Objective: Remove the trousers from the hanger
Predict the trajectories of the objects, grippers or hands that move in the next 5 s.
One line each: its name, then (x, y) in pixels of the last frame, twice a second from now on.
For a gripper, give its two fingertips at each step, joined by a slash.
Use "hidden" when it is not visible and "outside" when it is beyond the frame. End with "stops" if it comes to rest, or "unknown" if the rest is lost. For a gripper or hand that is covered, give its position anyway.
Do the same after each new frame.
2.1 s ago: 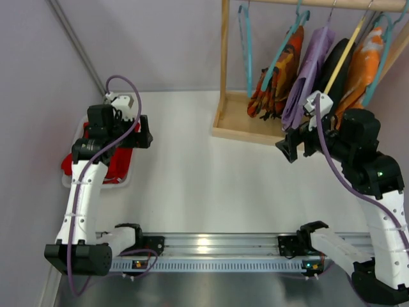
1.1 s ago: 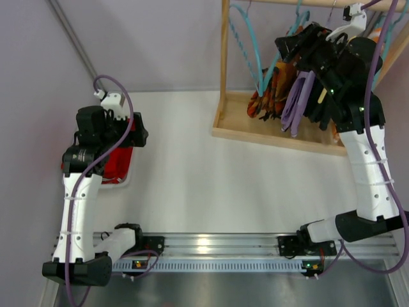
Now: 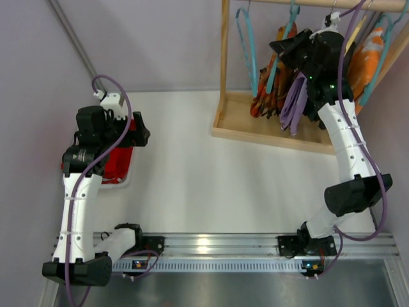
orange camouflage trousers: (275, 77) (271, 73) (273, 82) (278, 106) (282, 121) (286, 126) (289, 125) (288, 122) (279, 125) (265, 118) (230, 86)
teal plastic hanger: (281, 48) (282, 46) (288, 58) (294, 83) (299, 96) (303, 99) (304, 99) (305, 100) (299, 111) (286, 124) (282, 135)
teal hanger with wavy bar: (248, 48) (243, 47) (240, 44) (241, 44) (242, 44) (240, 43) (238, 43) (240, 44) (241, 45) (233, 41) (232, 38)
robot's left gripper: (124, 132)/(148, 133) (126, 128)/(150, 129) (135, 116)/(157, 123) (150, 111)/(168, 129) (220, 119)/(235, 141) (259, 141)/(274, 166) (269, 145)/(285, 167) (274, 147)/(274, 148) (257, 123)/(258, 124) (251, 90)/(253, 91) (229, 41)/(231, 42)
robot's right gripper: (272, 43)/(272, 43) (271, 36)/(271, 36) (278, 53)/(278, 54) (286, 87)/(286, 87) (291, 95)/(291, 96) (294, 92)/(294, 92) (294, 92)/(294, 92) (296, 92)/(296, 92) (287, 112)/(287, 112) (278, 127)/(278, 127) (275, 136)/(275, 136)

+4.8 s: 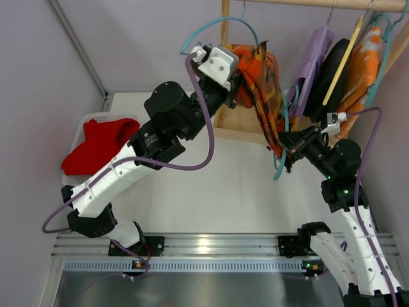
orange camouflage trousers: (259, 91) (186, 78) (66, 108) (55, 174) (67, 169) (79, 148) (97, 155) (100, 155) stops
teal plastic hanger: (284, 130) (280, 143) (279, 145) (277, 146) (275, 148) (273, 144) (272, 140) (276, 127) (284, 109) (284, 81) (279, 54)
teal hanger with wavy bar: (222, 35) (248, 42) (237, 48) (252, 47) (246, 49) (244, 47) (252, 47) (245, 46) (244, 46) (250, 47) (243, 47)
robot's left gripper: (243, 61)/(244, 62) outside outside outside outside (30, 99)/(32, 98) (97, 134)/(98, 134) (112, 151)/(113, 150) (102, 145)/(125, 140) (90, 128)/(118, 126) (90, 124)/(118, 121)
robot's right gripper: (276, 132)/(276, 132) (273, 146)/(273, 147) (273, 147)/(273, 147) (270, 148)/(271, 149) (268, 149)/(268, 149) (267, 146)/(267, 146) (266, 144)/(266, 144) (270, 136)/(270, 136) (277, 121)/(278, 121) (274, 82)/(275, 82) (270, 52)/(270, 52)

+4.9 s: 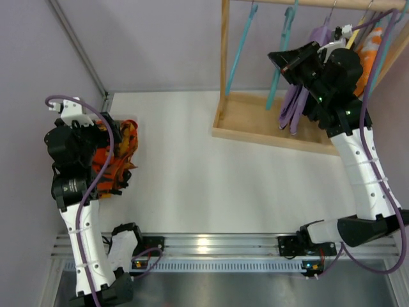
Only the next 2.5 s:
teal plastic hanger: (281, 56) (270, 45) (264, 44) (264, 44) (263, 40) (258, 38)
teal hanger with wavy bar: (242, 47) (252, 49) (246, 49) (234, 44) (244, 42) (234, 43)
robot's left gripper: (90, 124)/(118, 122) (88, 124)/(117, 122) (89, 124)/(118, 123) (99, 120)/(126, 120) (122, 111)/(146, 115) (169, 108)/(190, 118)
robot's right gripper: (270, 55)/(270, 55) (261, 42)/(261, 42) (253, 42)/(254, 43) (248, 45)/(260, 57) (262, 56)/(278, 65) (263, 117)/(281, 110)

